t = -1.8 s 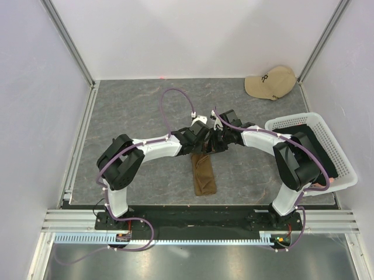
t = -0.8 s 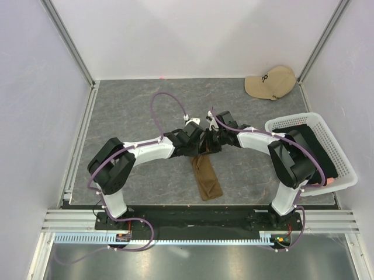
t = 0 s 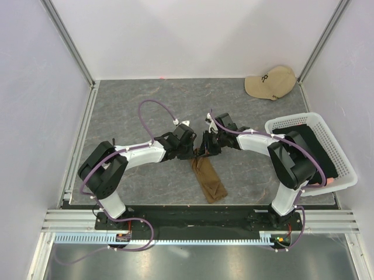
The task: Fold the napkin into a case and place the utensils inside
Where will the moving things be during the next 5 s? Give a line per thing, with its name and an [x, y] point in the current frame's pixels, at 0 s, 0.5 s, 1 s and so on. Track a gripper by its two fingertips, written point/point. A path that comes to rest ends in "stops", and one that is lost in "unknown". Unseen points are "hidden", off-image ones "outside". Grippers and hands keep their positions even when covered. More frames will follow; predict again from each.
robot's right gripper: [198, 156]/[200, 156] [199, 156]/[203, 156] [201, 154]/[201, 154] [195, 159]/[195, 159] [195, 157]/[201, 157] [198, 156]/[200, 156] [193, 160]/[193, 160] [189, 162]/[189, 162] [193, 162]/[193, 162] [189, 166]/[190, 166] [196, 163]/[199, 163]

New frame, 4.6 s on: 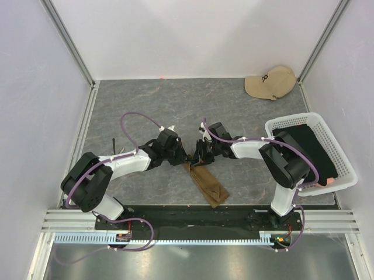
brown cloth napkin: [207, 181] [205, 182] [203, 182] [201, 183] [204, 184] [206, 184] [205, 185] [203, 186] [202, 187] [204, 190] [204, 192]
robot's left gripper: [191, 160]/[191, 160] [191, 160]/[191, 160] [192, 161]/[192, 161] [189, 160]/[189, 160] [192, 161]/[192, 161] [193, 161]/[193, 161] [191, 160]/[191, 160] [193, 162]/[193, 162] [192, 162]/[192, 162] [193, 165]/[193, 165] [193, 167]/[193, 167]

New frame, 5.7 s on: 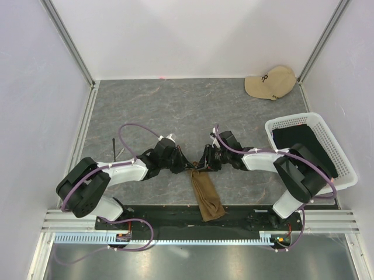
brown cloth napkin: [207, 192] [207, 194] [205, 194] [204, 194] [204, 194] [204, 194] [203, 195] [201, 195] [199, 193] [199, 189] [201, 183]
robot's right gripper: [195, 169]/[199, 170] [195, 172]/[197, 172] [190, 174]/[190, 174] [196, 172]/[200, 172] [200, 172]/[200, 172] [197, 173]/[197, 173] [194, 173]/[194, 173] [189, 174]/[189, 174] [186, 172]/[186, 172] [186, 165]/[186, 165] [197, 163]/[197, 163]

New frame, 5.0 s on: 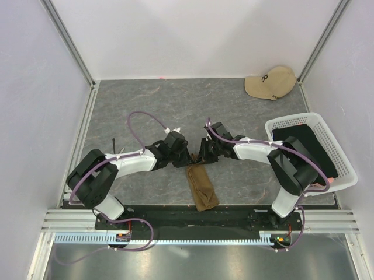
brown cloth napkin: [201, 184] [202, 179] [198, 176] stops
robot's left gripper: [192, 163]/[193, 163] [193, 158]/[195, 158] [185, 154]/[196, 152] [181, 177]/[184, 176] [189, 187]/[191, 186] [190, 189]/[191, 188] [194, 191]/[194, 191] [194, 192]/[194, 192] [188, 179]/[188, 179] [195, 172]/[195, 172] [193, 175]/[193, 175]
robot's right gripper: [196, 163]/[197, 163] [206, 162]/[207, 162] [203, 173]/[208, 172] [197, 180]/[203, 177] [198, 187]/[205, 183] [198, 188]/[204, 184] [199, 185]/[199, 185] [196, 188]/[196, 188] [191, 187]/[198, 184] [193, 185]/[199, 183] [196, 194]/[196, 194]

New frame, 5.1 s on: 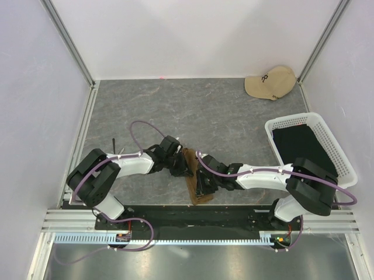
robot's left gripper: [192, 174]/[192, 174] [182, 153]/[187, 152] [179, 153]/[182, 153] [179, 154]/[183, 154] [181, 155]/[185, 155] [183, 155]/[183, 155] [185, 157]/[185, 157] [186, 157]/[186, 157] [182, 154]/[189, 152] [161, 154]/[167, 151] [161, 157]/[167, 154]
robot's right gripper: [196, 194]/[196, 194] [193, 165]/[198, 165] [192, 158]/[192, 158] [187, 158]/[187, 158] [186, 158]/[186, 158] [185, 157]/[185, 157] [183, 159]/[183, 159] [187, 161]/[187, 161] [195, 169]/[195, 169] [192, 178]/[197, 175] [186, 184]/[195, 180]

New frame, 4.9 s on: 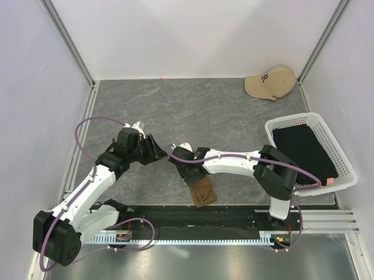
brown cloth napkin: [199, 180] [195, 180] [182, 176] [184, 179] [189, 176] [195, 172] [196, 171] [194, 160] [194, 160] [196, 159] [204, 155]
robot's left gripper: [160, 157]/[166, 154] [158, 160]/[164, 157] [156, 161]/[163, 158] [155, 159]/[161, 156] [167, 162]/[171, 160] [184, 155]/[187, 153] [188, 156]/[191, 154] [181, 141]/[189, 138] [118, 142]/[127, 135] [110, 151]/[118, 148] [110, 152]/[116, 150]
robot's right gripper: [188, 183]/[195, 179] [191, 182]/[191, 182] [182, 173]/[182, 173] [178, 179]/[178, 179] [193, 172]/[196, 172] [199, 172]/[208, 170] [209, 187]/[211, 187] [200, 167]/[203, 166] [188, 164]/[198, 159] [185, 175]/[193, 171] [204, 166]/[212, 164]

